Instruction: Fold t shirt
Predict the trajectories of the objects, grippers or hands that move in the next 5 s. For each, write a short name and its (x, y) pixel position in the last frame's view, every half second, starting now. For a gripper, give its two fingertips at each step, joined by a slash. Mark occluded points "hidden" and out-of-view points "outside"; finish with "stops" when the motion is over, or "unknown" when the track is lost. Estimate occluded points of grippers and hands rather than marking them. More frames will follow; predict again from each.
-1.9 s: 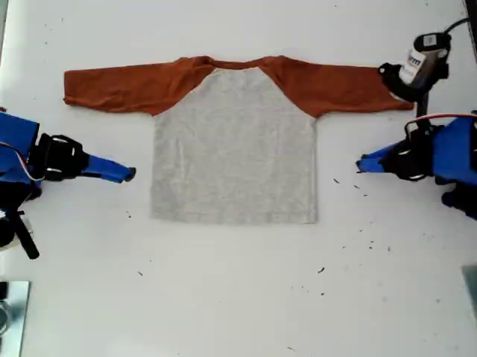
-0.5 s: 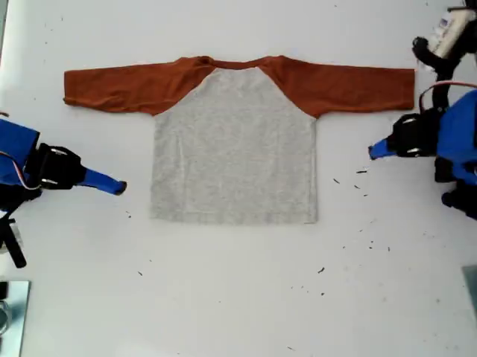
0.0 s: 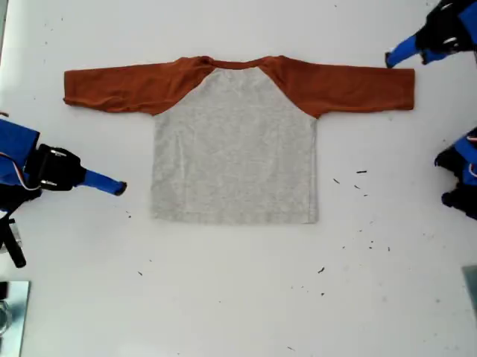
gray shirt with rust sleeves: (237, 131) (237, 131) (251, 125) (250, 125) (238, 129) (232, 132) (232, 132) (232, 132) (232, 132) (231, 132) (228, 130)
robot's left gripper: (121, 193)/(121, 193) (121, 193)/(121, 193) (121, 192)/(121, 192) (122, 191)/(122, 191) (122, 191)/(122, 191) (123, 189)/(125, 189) (104, 190)/(104, 190) (101, 154)/(116, 146) (74, 93)/(105, 66) (87, 104)/(103, 90) (90, 52)/(90, 52)
robot's right gripper: (427, 53)/(399, 53) (426, 72)/(395, 72) (422, 55)/(418, 55) (366, 46)/(363, 46) (281, 102)/(267, 108) (372, 145)/(369, 145) (371, 150)/(369, 150) stops

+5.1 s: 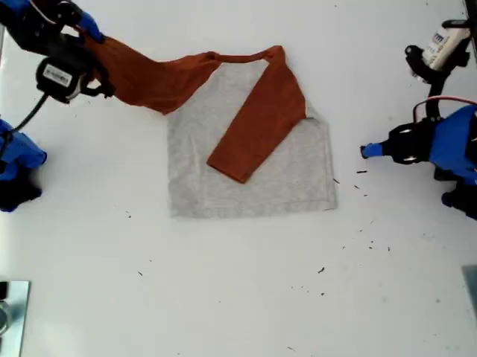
gray shirt with rust sleeves: (227, 129) (250, 144) (251, 144) (251, 144) (252, 144) (252, 144) (252, 144) (252, 144) (252, 144) (252, 144) (252, 155)
robot's left gripper: (105, 49)/(105, 48) (244, 132)/(245, 132) (196, 108)/(197, 108) (247, 135)/(268, 146) (199, 97)/(207, 100) (123, 150)/(124, 150) (146, 158)/(170, 162) (164, 196)/(188, 206) (166, 199)/(191, 209) (171, 199)/(194, 207) (185, 199)/(186, 200)
robot's right gripper: (370, 152)/(368, 152) (370, 152)/(368, 152) (370, 152)/(368, 152) (370, 152)/(368, 152) (370, 152)/(368, 152) (370, 152)/(368, 152) (371, 142)/(348, 145) (350, 144)/(324, 149) (357, 161)/(324, 168) (342, 184)/(319, 189) (327, 190)/(323, 190)

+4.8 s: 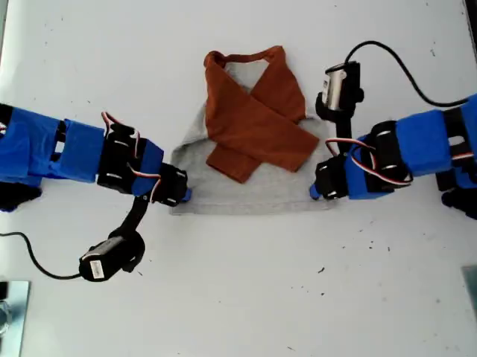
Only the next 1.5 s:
gray shirt with rust sleeves: (252, 144) (251, 173) (247, 149) (245, 130)
robot's left gripper: (181, 199)/(183, 200) (182, 222)/(182, 222) (183, 199)/(184, 199) (141, 97)/(161, 91)
robot's right gripper: (328, 189)/(322, 190) (330, 208)/(327, 209) (304, 163)/(301, 164) (361, 105)/(332, 96)

